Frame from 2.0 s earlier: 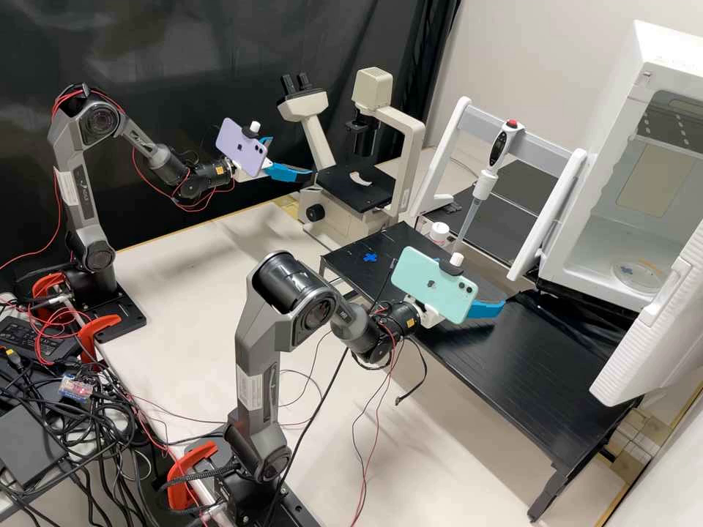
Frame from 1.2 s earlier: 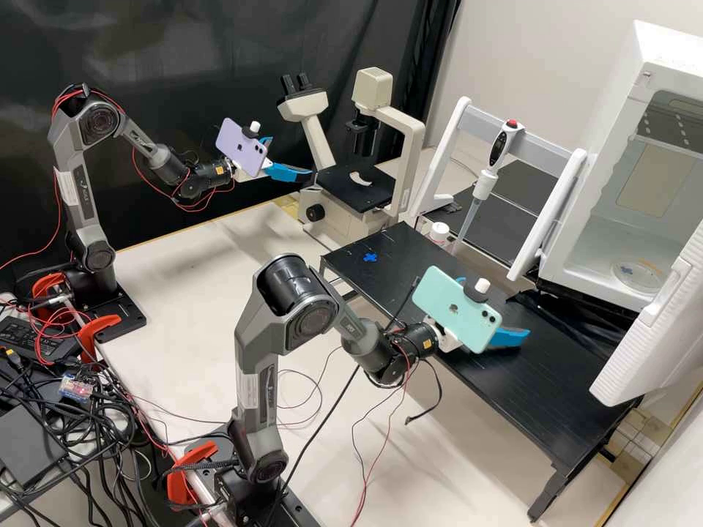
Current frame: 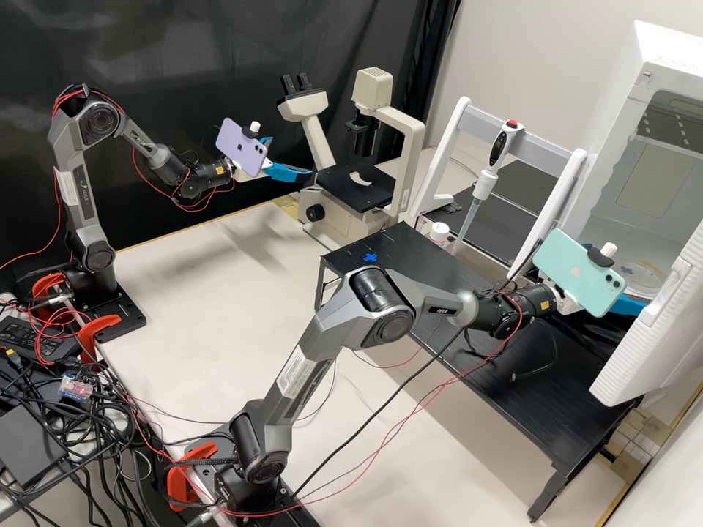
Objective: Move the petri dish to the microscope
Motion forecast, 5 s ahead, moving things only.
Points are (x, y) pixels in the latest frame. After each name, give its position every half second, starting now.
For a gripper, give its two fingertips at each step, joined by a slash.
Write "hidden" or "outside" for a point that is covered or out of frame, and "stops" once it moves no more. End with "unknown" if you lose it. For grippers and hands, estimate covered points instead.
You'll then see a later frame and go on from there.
robot's right gripper: (653, 305)/(597, 252) (664, 298)/(605, 253) (668, 300)/(611, 254) (655, 289)/(618, 258) (652, 290)/(615, 259) (649, 294)/(611, 264) (657, 309)/(600, 261) (663, 304)/(602, 259) (675, 300)/(613, 255) (689, 313)/(626, 265) (698, 299)/(632, 252)

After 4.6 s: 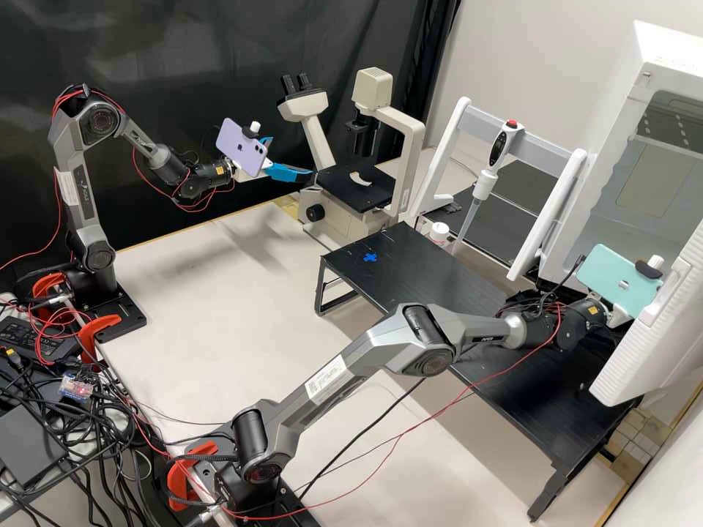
robot's right gripper: (690, 313)/(627, 265) (697, 296)/(631, 250) (685, 290)/(620, 246) (683, 295)/(620, 251) (678, 295)/(615, 251) (661, 289)/(621, 261) (661, 289)/(621, 261) (661, 289)/(621, 261) (663, 292)/(622, 264) (659, 300)/(617, 270) (624, 305)/(580, 274)

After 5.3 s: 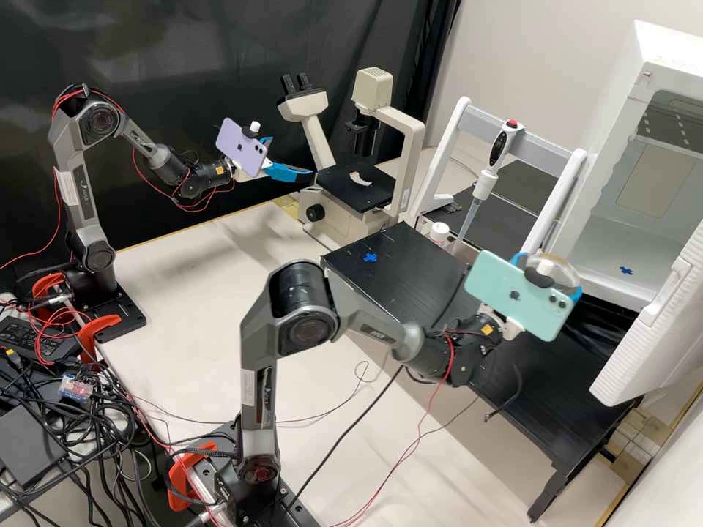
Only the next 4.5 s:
clear petri dish: (548, 276) (432, 222) (358, 190) hidden hidden hidden hidden hidden hidden hidden
robot's right gripper: (575, 292)/(529, 262) (461, 231)/(414, 216) (387, 192)/(342, 188) (369, 178)/(327, 174) (372, 188)/(334, 182) (377, 185)/(340, 178) (381, 186)/(346, 178) (395, 191)/(340, 181) (391, 194)/(333, 183) (374, 165)/(305, 160)

